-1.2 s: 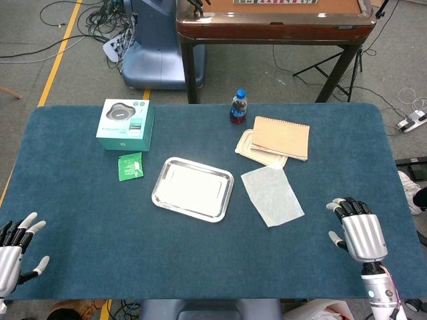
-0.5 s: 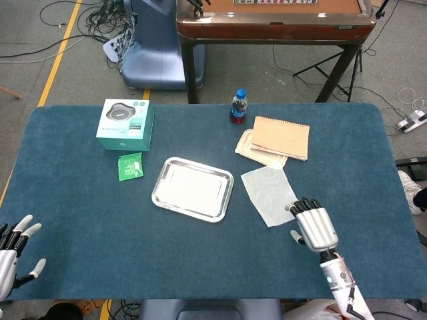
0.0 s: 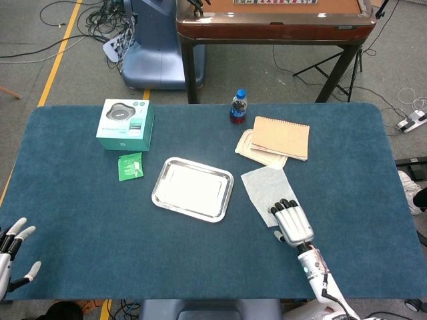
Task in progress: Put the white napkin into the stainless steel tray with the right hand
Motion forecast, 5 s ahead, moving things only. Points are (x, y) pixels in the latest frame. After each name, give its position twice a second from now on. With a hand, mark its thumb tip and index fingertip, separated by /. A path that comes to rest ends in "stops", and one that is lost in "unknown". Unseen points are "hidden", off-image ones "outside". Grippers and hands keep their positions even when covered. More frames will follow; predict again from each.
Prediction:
white napkin: (273, 195) (273, 195) (273, 195) (273, 194) (273, 193) (269, 190) (245, 186) (208, 184) (199, 185) (198, 187) (196, 188)
left robot hand: (39, 263)/(34, 228) (37, 263)/(33, 227) (37, 263)/(32, 228) (37, 263)/(32, 228) (36, 263)/(31, 228) (36, 263)/(30, 228) (35, 264)/(28, 229) (32, 265)/(25, 230) (31, 267)/(24, 233) stops
right robot hand: (276, 232)/(270, 209) (269, 227)/(263, 211) (269, 224)/(265, 211) (270, 221)/(268, 211) (271, 217)/(270, 210) (268, 205)/(265, 200) (242, 189)/(237, 184) (202, 178)/(195, 175) (204, 190)/(197, 187) (213, 198)/(207, 192) (211, 203)/(204, 195)

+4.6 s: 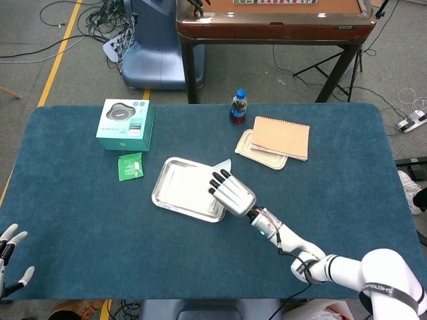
left robot hand: (33, 267)/(27, 233) (30, 269)/(23, 234) (29, 269)/(23, 234) (29, 269)/(21, 235) (26, 270)/(19, 235) (25, 270)/(17, 236) (29, 270)/(22, 235) (29, 271)/(23, 236) (28, 271)/(21, 237) stops
right robot hand: (215, 199)/(209, 193) (209, 204)/(202, 195) (209, 206)/(201, 196) (207, 207)/(199, 193) (207, 206)/(197, 189) (213, 207)/(200, 188) (228, 217)/(212, 202) (224, 220)/(209, 207) (220, 217)/(207, 205) (219, 219)/(207, 207) (227, 213)/(213, 198)

